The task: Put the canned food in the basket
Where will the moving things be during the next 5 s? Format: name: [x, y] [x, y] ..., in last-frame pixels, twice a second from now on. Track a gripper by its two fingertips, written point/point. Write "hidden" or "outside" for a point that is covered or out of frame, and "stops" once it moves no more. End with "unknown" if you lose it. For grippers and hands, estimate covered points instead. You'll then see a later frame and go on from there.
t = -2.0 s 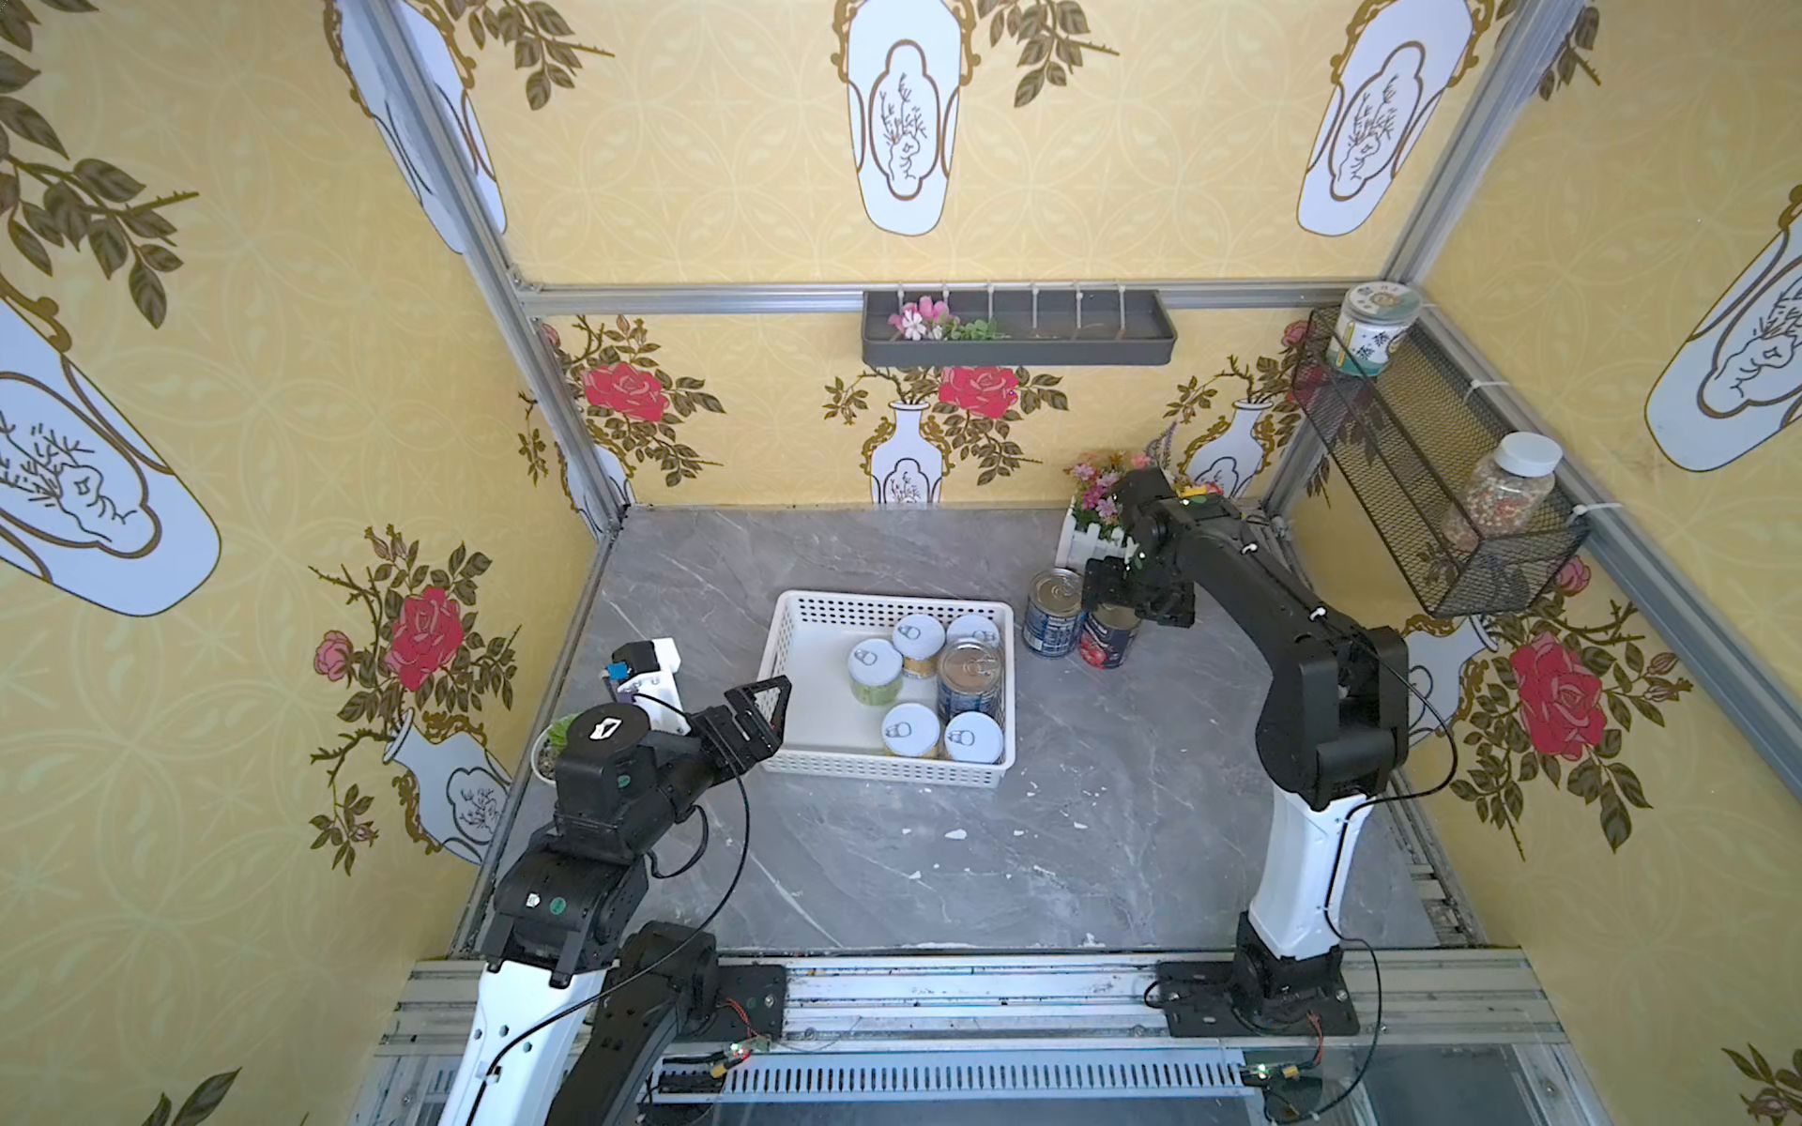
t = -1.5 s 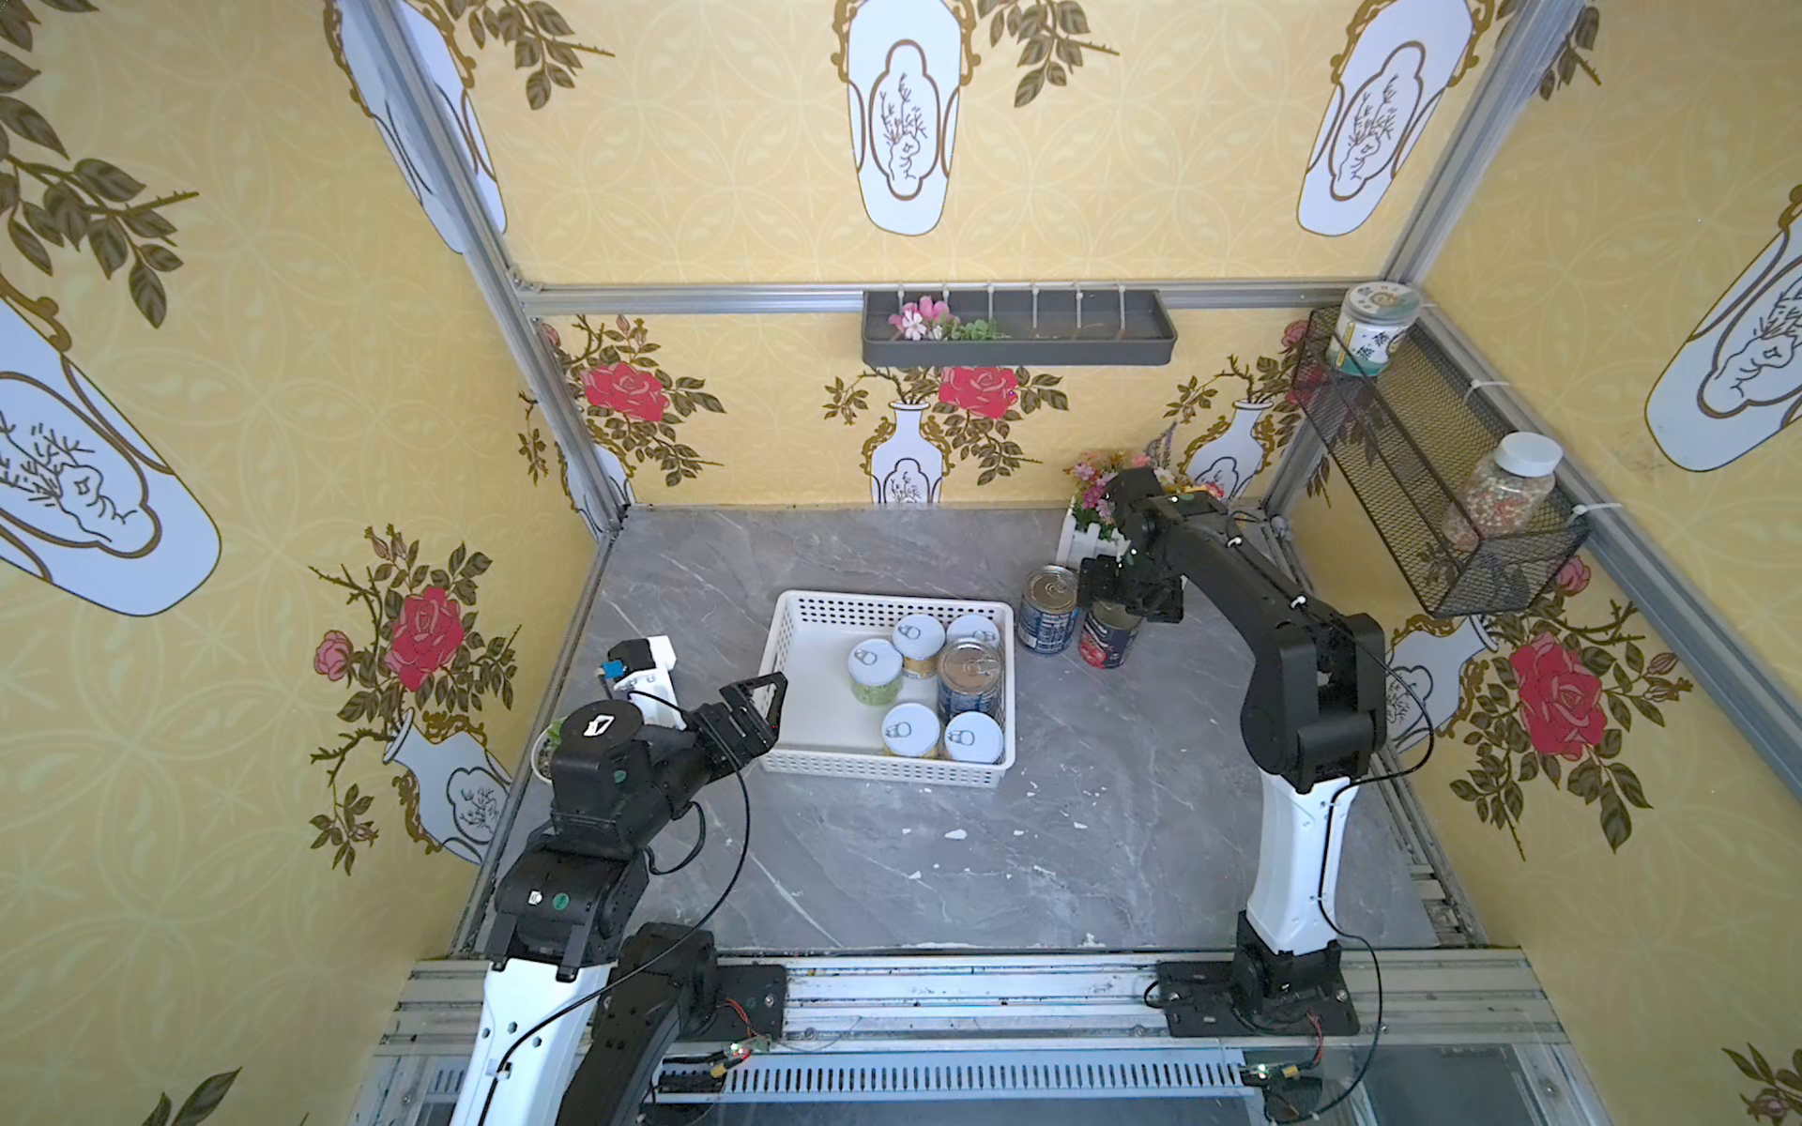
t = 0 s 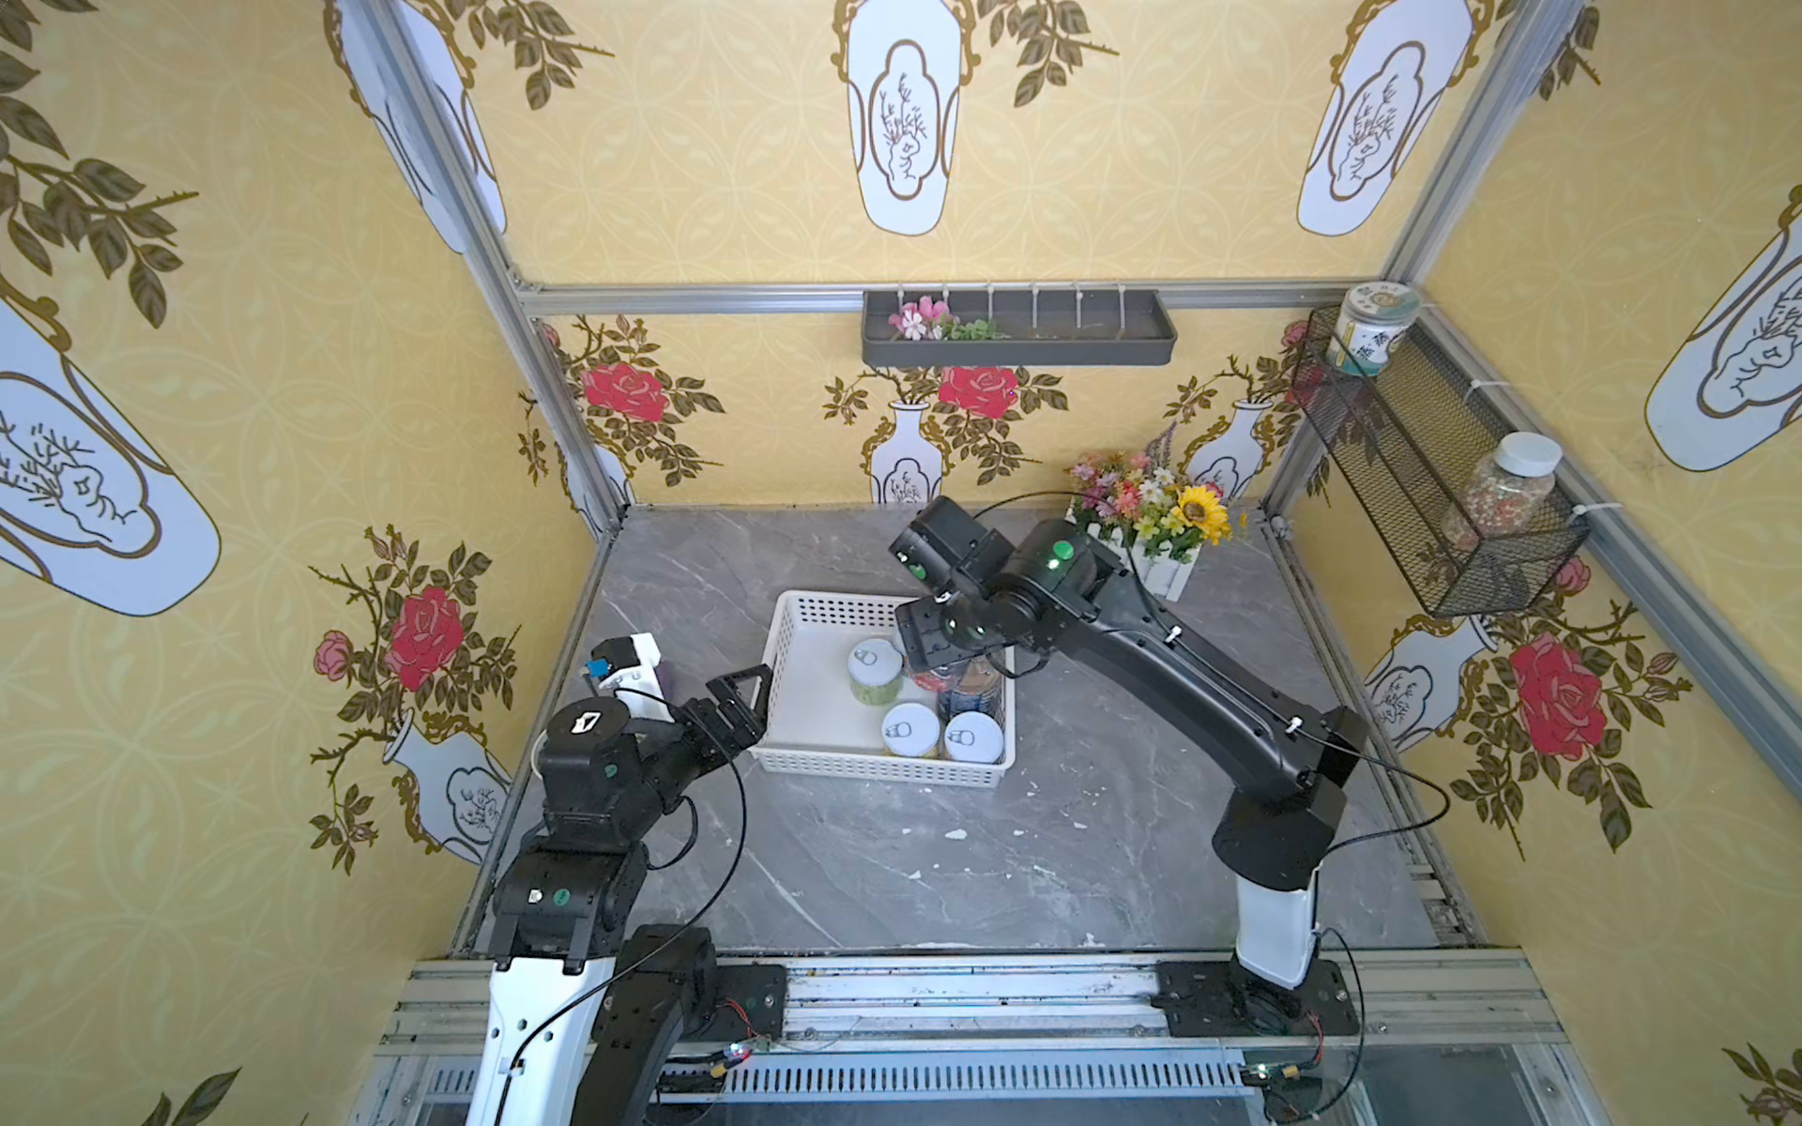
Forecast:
red-label can: [938, 662] [853, 707] [845, 721] hidden hidden [894, 749] stops
yellow can with white lid: [909, 735] [909, 735] [909, 735] [921, 738] [938, 739] stops
right gripper: [912, 664]/[966, 656] [825, 704]/[881, 695] [816, 715]/[873, 707] [831, 757]/[887, 740] [848, 771]/[908, 751] [882, 738]/[942, 718] [932, 661]/[989, 648] [967, 625]/[1028, 622] [1002, 589]/[1066, 596] stops

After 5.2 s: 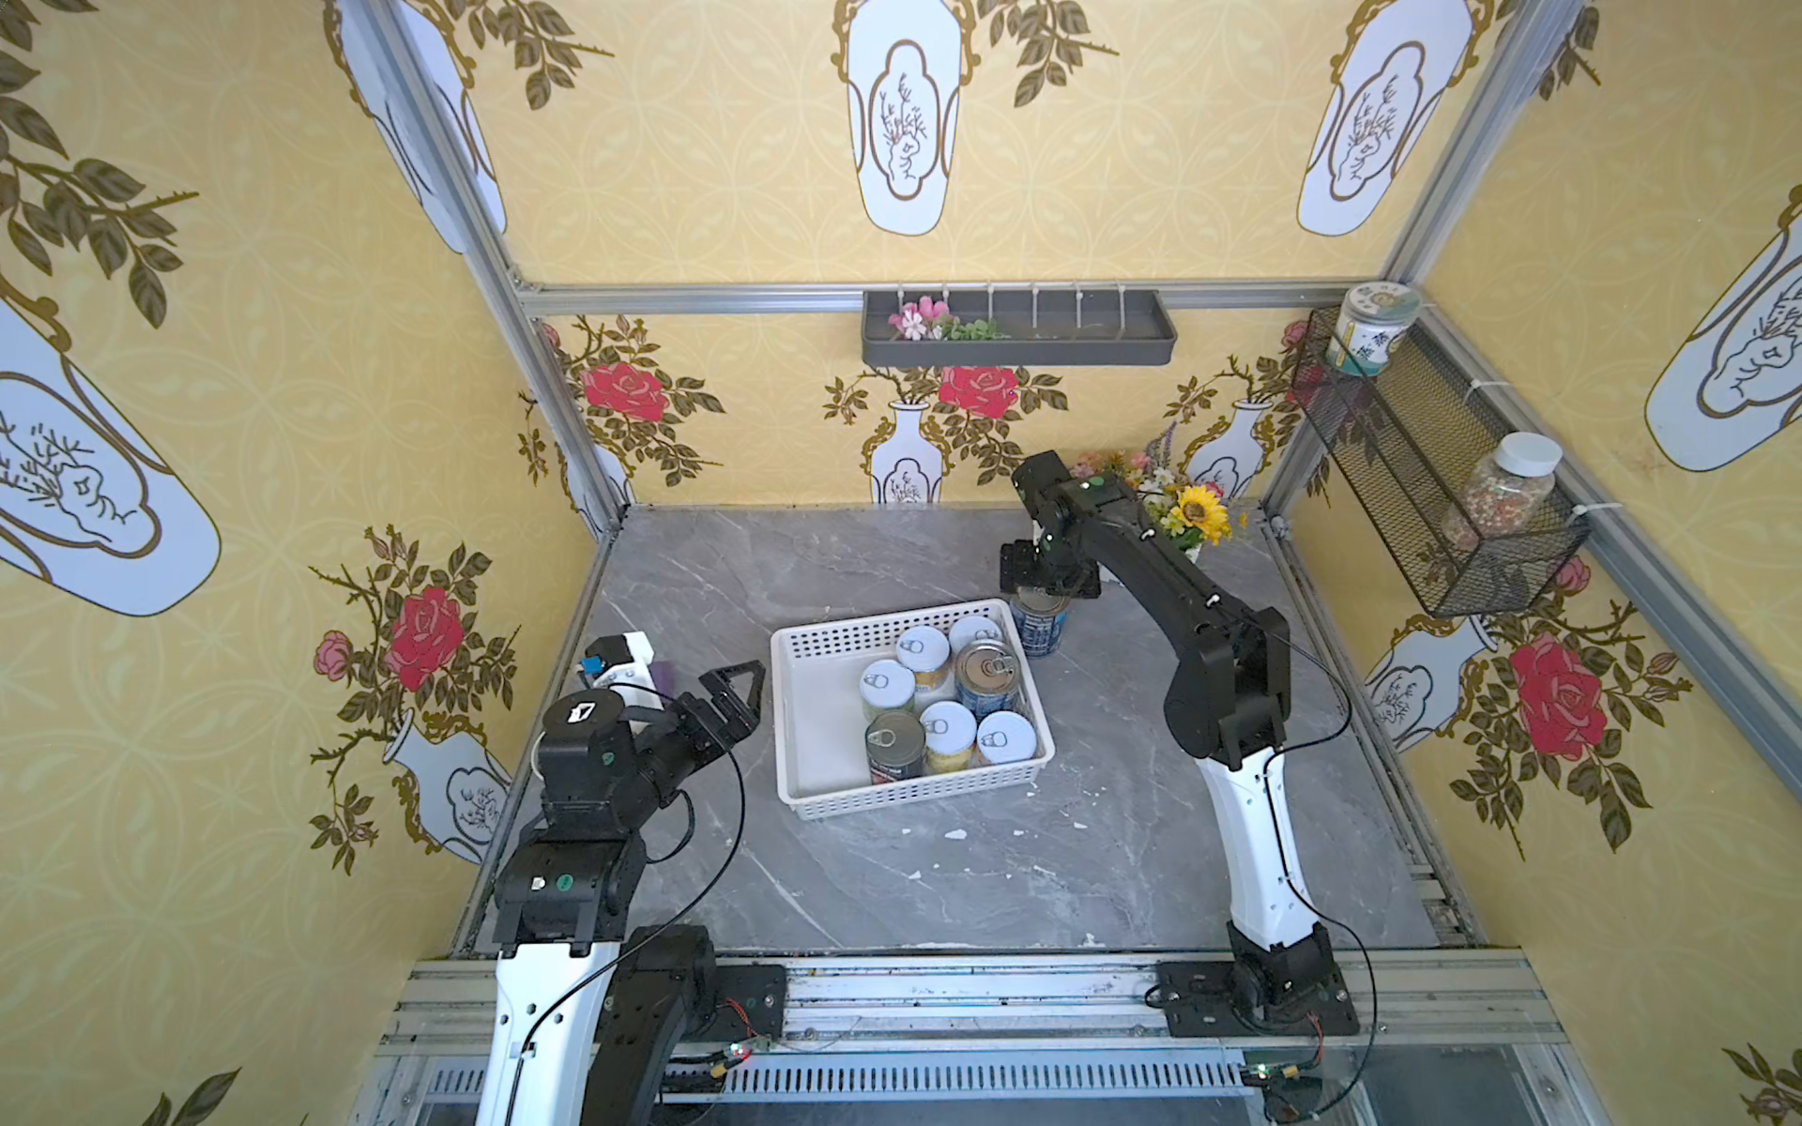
large blue-label can: [1039, 614] [1048, 598] [977, 616] [864, 678] [857, 694] [849, 710] stops
left gripper: [760, 662]/[757, 721] [760, 662]/[757, 721] [760, 662]/[757, 721] [760, 662]/[757, 721] [756, 661]/[755, 720] [753, 660]/[752, 719] [749, 659]/[749, 718] [737, 655]/[745, 706] [710, 665]/[734, 708] [676, 701]/[718, 740] [670, 684]/[726, 676]
right gripper: [1005, 591]/[1073, 600] [1018, 577]/[1085, 584] [949, 611]/[1011, 600] [836, 670]/[901, 656] [829, 687]/[892, 671] [821, 704]/[882, 686] [814, 721]/[873, 701] [969, 658]/[1000, 701] [1119, 638]/[1119, 701] [1163, 678]/[1157, 723] [1157, 676]/[1152, 721]

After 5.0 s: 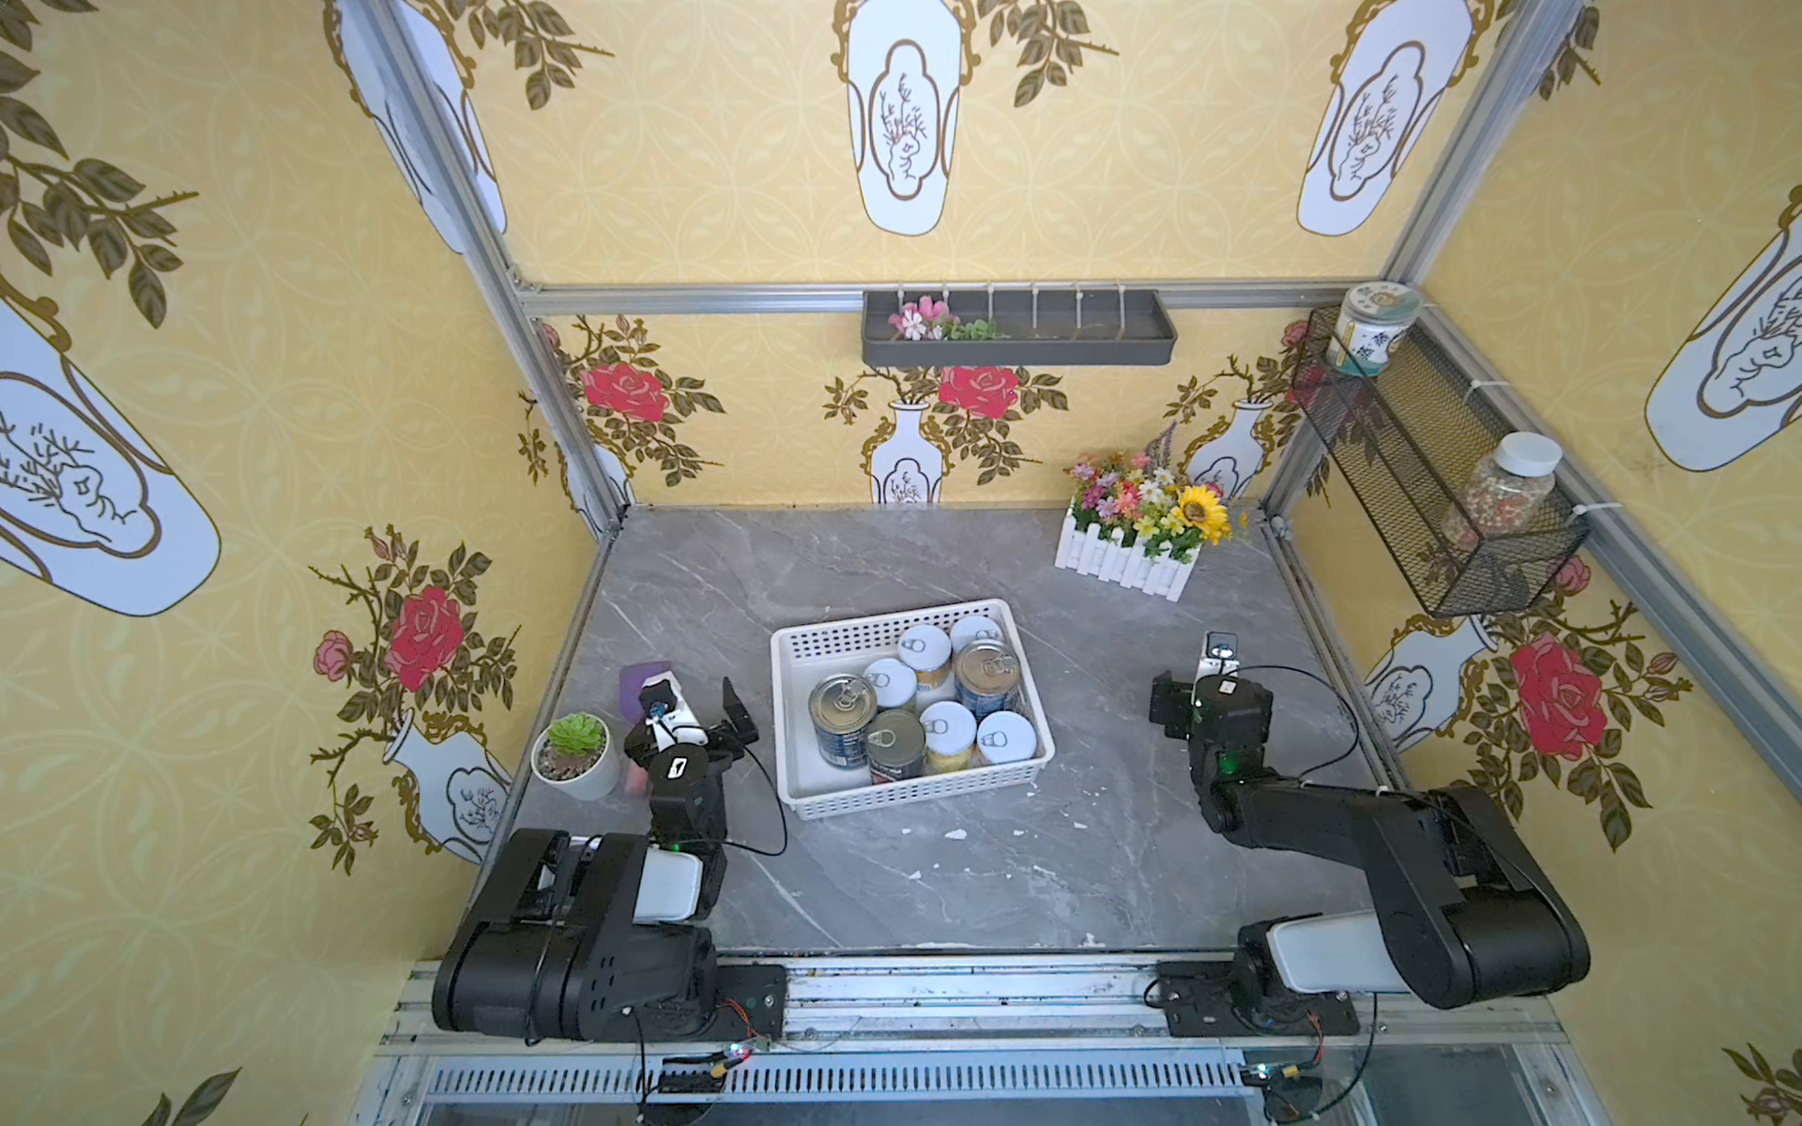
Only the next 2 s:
right gripper: [1157, 676]/[1152, 721] [1152, 687]/[1143, 735] [1149, 681]/[1143, 732] [1143, 712]/[1140, 768] [1152, 676]/[1149, 729]

